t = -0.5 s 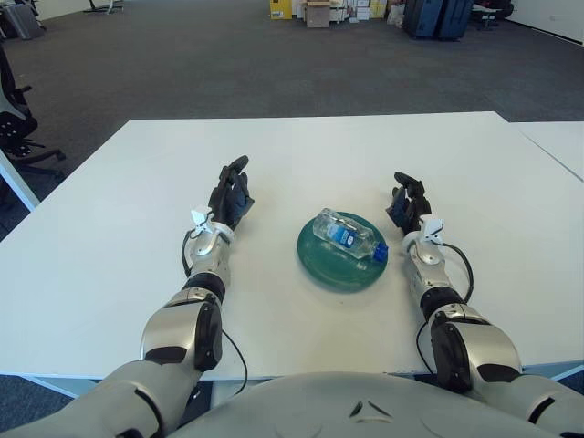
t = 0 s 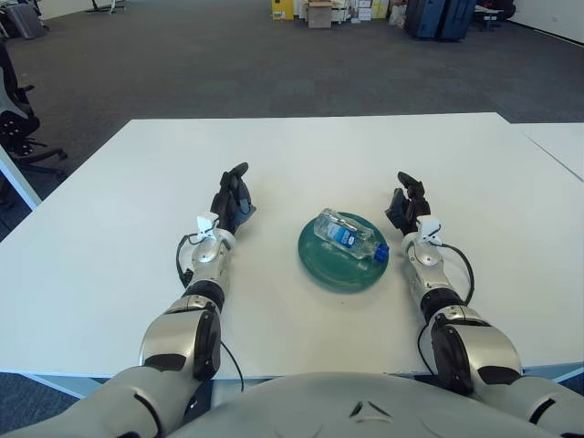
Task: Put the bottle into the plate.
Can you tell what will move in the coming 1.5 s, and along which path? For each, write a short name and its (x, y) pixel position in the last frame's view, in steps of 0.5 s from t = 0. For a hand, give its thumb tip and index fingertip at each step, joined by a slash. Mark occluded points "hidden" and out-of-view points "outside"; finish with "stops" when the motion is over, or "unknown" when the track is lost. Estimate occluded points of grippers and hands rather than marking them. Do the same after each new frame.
left robot hand: (242, 183)/(245, 164) (249, 193)/(248, 172) (255, 196)/(249, 175) (255, 197)/(247, 176)

